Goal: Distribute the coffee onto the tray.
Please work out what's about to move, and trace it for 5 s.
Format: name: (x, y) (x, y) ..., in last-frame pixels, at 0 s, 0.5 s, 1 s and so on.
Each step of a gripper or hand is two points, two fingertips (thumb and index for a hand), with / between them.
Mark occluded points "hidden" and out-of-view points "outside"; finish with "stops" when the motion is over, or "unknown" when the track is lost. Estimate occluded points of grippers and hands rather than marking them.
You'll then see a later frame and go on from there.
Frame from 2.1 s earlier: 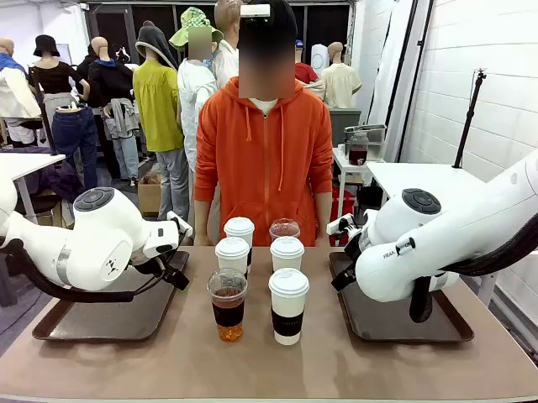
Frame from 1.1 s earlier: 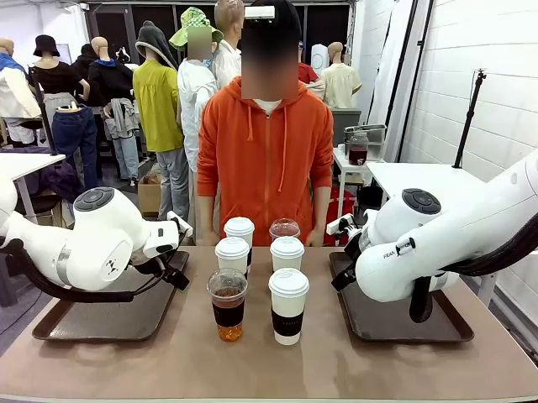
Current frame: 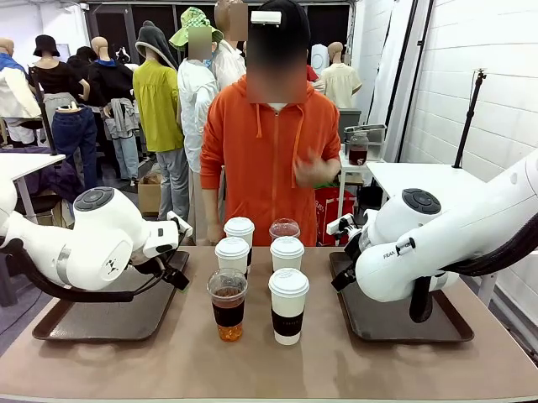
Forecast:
white lidded coffee cup with black sleeve: (234, 269) (234, 269) (234, 269) (234, 269) (234, 269) (234, 269) (234, 269) (234, 269) (234, 269) (221, 257) (173, 243)
hand on the left: (224, 237)/(221, 248) outside outside outside outside outside (240, 233)/(236, 243) (225, 226)/(214, 236) (236, 224)/(219, 237) (235, 226)/(218, 241) (187, 213)/(167, 222)
hand on the right: (309, 151)/(296, 164) outside outside outside outside outside outside outside (330, 243)/(329, 254) (326, 244)/(325, 255) (323, 246)/(322, 256)
robot's left gripper: (188, 291)/(165, 276) (181, 267)/(157, 252) (172, 236)/(147, 222) (170, 232)/(143, 217) (167, 222)/(142, 210) (162, 214)/(142, 201) (166, 212)/(147, 198) stops
robot's right gripper: (360, 272)/(336, 288) (360, 258)/(337, 273) (371, 219)/(348, 233) (372, 212)/(349, 227) (377, 197)/(356, 210) (371, 196)/(356, 209) stops

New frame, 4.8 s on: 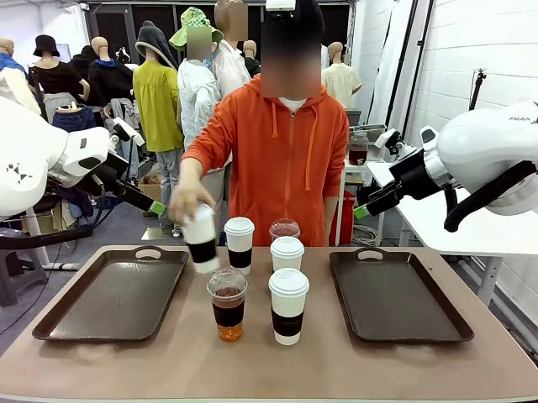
white lidded coffee cup with black sleeve: (201, 239) (131, 249) (100, 257) stops
hand on the left: (214, 205)/(194, 219) (147, 224)/(125, 227) (116, 237)/(92, 231) (120, 234)/(94, 223) (234, 234)/(229, 243) (227, 237)/(222, 245) (235, 236)/(231, 246) (234, 237)/(230, 247) (235, 225)/(230, 234) (240, 205)/(237, 213) (249, 216)/(242, 225)
hand on the right: (324, 246)/(323, 256) (322, 247)/(322, 257) (321, 245)/(321, 255) (324, 243)/(323, 253) (334, 241)/(334, 251) (335, 241)/(335, 251) (333, 239)/(333, 249) (329, 240)/(329, 250) (326, 240)/(326, 250) stops
robot's right gripper: (371, 200)/(357, 213) (375, 191)/(361, 202) (375, 192)/(361, 202) (377, 211)/(368, 221) (369, 220)/(367, 233) (368, 224)/(367, 237) (366, 225)/(364, 238) (353, 236)/(353, 250) (341, 239)/(341, 252) (334, 240)/(336, 251) (335, 240)/(336, 251)

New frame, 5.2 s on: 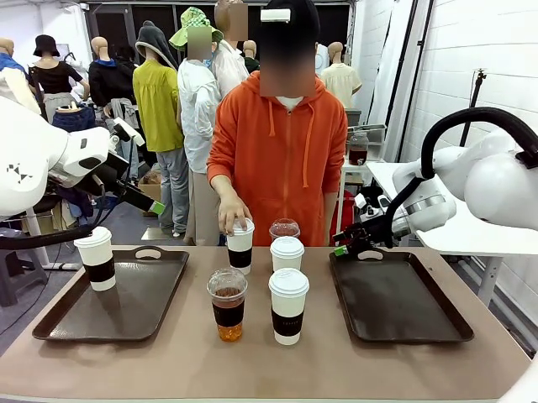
white lidded coffee cup with black sleeve: (240, 245) (217, 229) (138, 210) (126, 224) (113, 237) stops
hand on the left: (252, 220)/(245, 230) (227, 203)/(217, 210) (156, 191)/(140, 191) (166, 201)/(149, 199) (175, 212)/(159, 207) (204, 225)/(192, 226) (237, 238)/(232, 246) (243, 240)/(238, 250) (242, 239)/(237, 249) (239, 239)/(233, 248) (229, 232)/(223, 239)
hand on the right: (323, 243)/(323, 253) (322, 243)/(322, 253) (324, 243)/(324, 253) (326, 241)/(326, 251) (328, 240)/(328, 250) (332, 239)/(332, 249) (335, 239)/(336, 249) stops
robot's right gripper: (334, 241)/(335, 252) (321, 245)/(323, 258) (312, 242)/(312, 254) (305, 239)/(305, 252) (298, 239)/(299, 252) (294, 240)/(296, 252) (291, 241)/(293, 253) (286, 245)/(289, 257) stops

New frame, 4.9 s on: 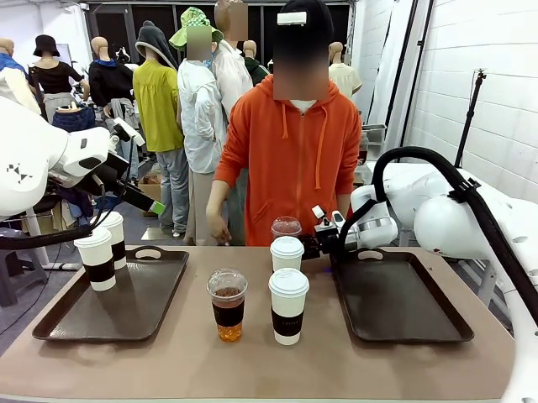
white lidded coffee cup with black sleeve: (287, 268) (287, 268) (282, 262) (278, 257) (204, 257) (114, 258) (90, 265) (83, 272) (76, 280) stops
clear plastic cup of iced coffee: (286, 244) (300, 223) (325, 226) (349, 229) (357, 239) (360, 250) stops
hand on the left: (230, 237)/(224, 243) (224, 211)/(217, 223) (253, 218)/(242, 229) (282, 226)/(267, 236) (218, 232)/(198, 233) (132, 238)/(106, 228) (154, 237)/(133, 230) (205, 235)/(190, 234) (255, 233)/(247, 238) (250, 240)/(244, 248) (246, 248)/(242, 257)
hand on the right: (338, 240)/(339, 250) (338, 240)/(339, 250) (337, 239)/(337, 249) (336, 239)/(336, 249) (330, 241)/(330, 252) (323, 245)/(323, 255) (324, 245)/(324, 255) (328, 244)/(328, 254) (331, 243)/(331, 253) (333, 242)/(334, 252) (335, 242)/(336, 252)
robot's right gripper: (283, 248)/(285, 256) (298, 226)/(299, 234) (327, 214)/(329, 221) (349, 229)/(353, 237) (354, 246)/(358, 256) (357, 253)/(361, 263) (358, 255)/(363, 266) (360, 255)/(366, 267) (372, 259)/(377, 270) (378, 261)/(381, 272) (377, 261)/(381, 271)

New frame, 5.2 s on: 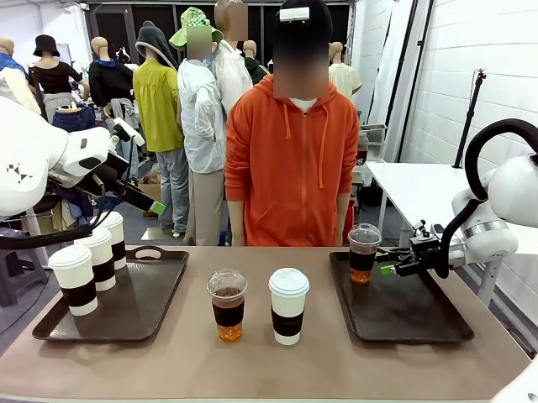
white lidded coffee cup with black sleeve: (288, 306) (288, 306) (288, 306) (288, 306) (288, 306) (288, 306) (288, 306) (290, 294) (294, 266) (253, 210) (226, 210)
hand on the left: (245, 251)/(240, 261) (241, 251)/(236, 261) (236, 251)/(231, 261) (232, 251)/(227, 261) (229, 251)/(224, 261) (227, 250)/(222, 260) (227, 245)/(222, 256) (227, 240)/(221, 249) (225, 236)/(220, 244) (249, 181)/(236, 186) (229, 184)/(211, 196)
hand on the right: (336, 242)/(337, 252) (333, 241)/(333, 252) (329, 241)/(329, 251) (330, 241)/(334, 250) (375, 215)/(385, 220) (371, 189)/(386, 194) (287, 221)/(309, 236) (271, 256)/(298, 279) (280, 228)/(304, 251) (250, 181)/(250, 200) (252, 182)/(249, 199)
robot's right gripper: (377, 261)/(381, 271) (377, 261)/(381, 271) (392, 261)/(397, 272) (378, 271)/(385, 285) (362, 284)/(370, 302) (353, 287)/(358, 307) stops

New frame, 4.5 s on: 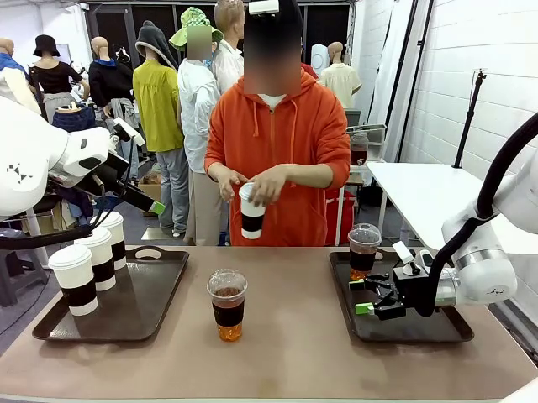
white lidded coffee cup with black sleeve: (253, 210) (226, 210) (190, 219) (158, 237) (150, 244) stops
hand on the left: (249, 181)/(236, 186) (229, 184)/(211, 196) (200, 197)/(175, 200) (172, 222)/(146, 210) (172, 230)/(153, 219) (209, 233)/(198, 234) (243, 240)/(237, 250) (241, 244)/(236, 254) (234, 244)/(229, 254) (227, 243)/(223, 253) outside
hand on the right: (250, 181)/(250, 200) (252, 182)/(249, 199) (277, 210)/(280, 222) (320, 240)/(327, 249) (336, 243)/(339, 253) (339, 246)/(342, 256) (339, 247)/(343, 257) (336, 246)/(339, 256) (333, 245)/(335, 255) outside outside
robot's right gripper: (350, 288)/(356, 308) (350, 288)/(356, 308) (349, 288)/(356, 308) (326, 285)/(329, 305) (292, 286)/(293, 306) (283, 288)/(284, 307) (283, 288)/(284, 307) (269, 289)/(268, 309) (256, 294)/(255, 314) (248, 297)/(246, 318) (240, 298)/(239, 319)

